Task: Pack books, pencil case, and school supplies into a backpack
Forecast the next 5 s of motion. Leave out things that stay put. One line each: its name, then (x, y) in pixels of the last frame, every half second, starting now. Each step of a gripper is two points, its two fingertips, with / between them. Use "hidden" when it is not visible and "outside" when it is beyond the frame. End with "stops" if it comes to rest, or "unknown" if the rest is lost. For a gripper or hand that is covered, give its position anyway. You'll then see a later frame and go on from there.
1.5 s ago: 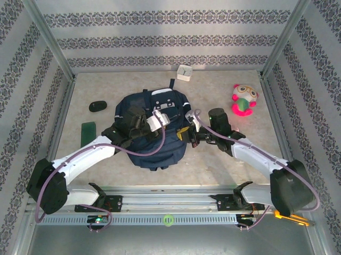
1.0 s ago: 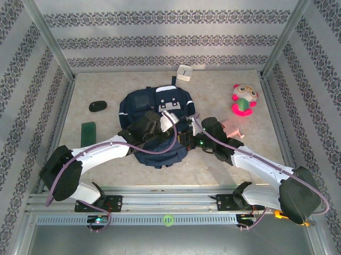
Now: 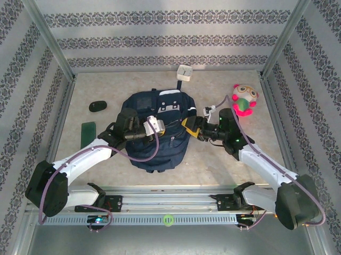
left gripper: (164, 133)/(163, 131) (162, 135)/(161, 132) (161, 136)/(160, 133) (156, 135)/(152, 130) (151, 133)/(143, 126) (159, 144)/(154, 138) (166, 145)/(164, 140) (161, 143)/(160, 141) (142, 141)/(141, 139) (135, 140)/(134, 138) (138, 140)/(137, 138)
right gripper: (182, 124)/(184, 121) (178, 123)/(180, 120) (173, 122)/(176, 119) (172, 125)/(175, 122) (172, 127)/(174, 125) (171, 128)/(173, 125) (169, 126)/(172, 124) (170, 126)/(172, 123) (174, 123)/(177, 120) (182, 120)/(184, 117) (181, 125)/(186, 119)

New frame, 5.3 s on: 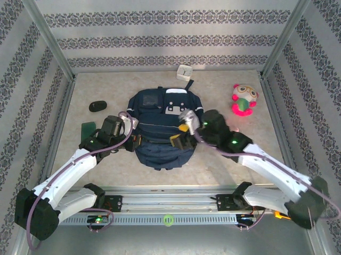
navy blue backpack: (165, 127) (166, 129) (167, 130) (166, 132) (166, 122) (165, 119) stops
left gripper: (141, 140)/(140, 138) (140, 137)/(139, 135) (138, 132)/(137, 130) (135, 119)/(134, 116) (128, 123)/(127, 120) (135, 121)/(133, 117) (140, 123)/(138, 120) (132, 126)/(125, 125) (116, 128)/(101, 130) (100, 131)/(76, 136) (99, 134)/(77, 136)
right gripper: (170, 139)/(180, 127) (164, 139)/(169, 133) (158, 139)/(160, 136) (158, 134)/(160, 132) (154, 129)/(155, 126) (166, 115)/(176, 107) (176, 119)/(183, 113) (177, 122)/(181, 118) (173, 123)/(177, 119) (169, 123)/(174, 120) (169, 126)/(172, 124)

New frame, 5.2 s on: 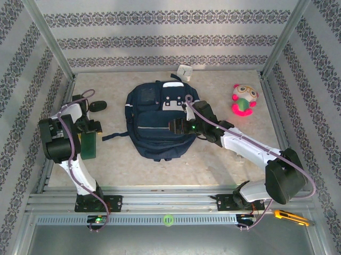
dark green pencil case: (88, 140) (90, 141) (101, 135) (109, 130) (114, 130) (124, 126) (161, 111) (190, 101) (194, 106) (208, 104) (205, 115)
left gripper: (100, 133)/(79, 136) (97, 136)/(82, 138) (100, 127)/(90, 137) (104, 121)/(98, 137) (109, 121)/(104, 139) (112, 118)/(107, 138) (124, 116)/(112, 129) (158, 133)/(151, 125) (164, 136)/(161, 131) (167, 124)/(165, 121) (168, 110)/(167, 107)
right gripper: (169, 126)/(172, 124) (169, 126)/(172, 124) (145, 140)/(153, 133) (129, 146)/(139, 138) (125, 141)/(132, 135) (129, 134)/(135, 130) (166, 119)/(171, 115) (196, 108)/(201, 105) (200, 112)/(205, 109) (213, 114)/(218, 110) (211, 123)/(216, 119)

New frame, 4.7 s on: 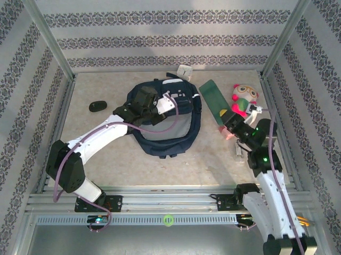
dark green pencil case: (216, 103) (198, 123) (183, 128) (172, 122) hidden (150, 116) stops
pink pencil sharpener: (230, 130) (230, 130) (230, 130) (230, 130) hidden (230, 130) (230, 130) (230, 130) (230, 130) (227, 128) (224, 125)
left gripper: (167, 115)/(166, 113) (169, 107)/(167, 104) (171, 102)/(169, 100) (172, 101)/(170, 99) (172, 101)/(169, 98) (169, 98)/(167, 95) stops
right gripper: (221, 114)/(226, 109) (204, 130)/(209, 126) (187, 132)/(192, 128) (169, 127)/(174, 123) (155, 125)/(160, 121) (155, 126)/(164, 118) (159, 126)/(168, 134) (186, 127)/(198, 136) (219, 127)/(236, 135) (215, 124)/(233, 132) (214, 121)/(231, 128)

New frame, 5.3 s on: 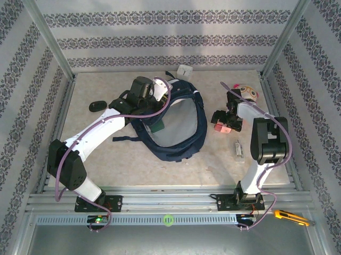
pink pencil sharpener: (224, 125) (225, 123) (205, 120) (183, 127) (175, 120) (173, 118) (172, 115) (174, 110) (175, 109) hidden hidden
left gripper: (167, 99)/(165, 96) (167, 99)/(165, 97) (168, 101)/(166, 98) (169, 101)/(166, 98) (169, 102)/(167, 99) (169, 102)/(167, 99) (169, 101)/(167, 99) (169, 101)/(167, 99) (170, 103)/(168, 101) (173, 117)/(171, 114) (178, 139)/(174, 134)
right gripper: (214, 123)/(231, 128) (214, 121)/(232, 126) (196, 117)/(209, 123) (174, 123)/(186, 131) (168, 117)/(179, 126) (170, 123)/(179, 130) (171, 126)/(178, 132) (169, 118)/(175, 125) (177, 119)/(183, 125) (197, 121)/(203, 127) (198, 127)/(204, 129)

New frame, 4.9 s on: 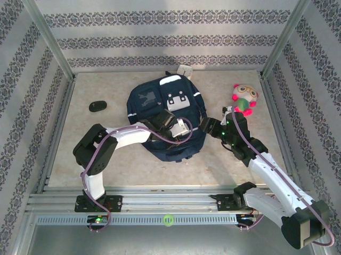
left gripper: (178, 141)/(175, 138) (177, 127)/(167, 118) (149, 118)/(141, 111) (138, 134)/(135, 125) (140, 131)/(137, 125) (140, 130)/(138, 121) (141, 130)/(139, 120) (143, 130)/(141, 123) (145, 132)/(144, 128) (147, 136)/(146, 133) (150, 140)/(148, 138)
right gripper: (200, 124)/(206, 130) (186, 136)/(197, 128) (174, 154)/(176, 139) (173, 158)/(174, 142) (176, 156)/(177, 145) (177, 155)/(178, 148) (177, 155)/(177, 149) (176, 153)/(177, 148) (175, 152)/(176, 147) (176, 149)/(178, 144) (181, 146)/(183, 141)

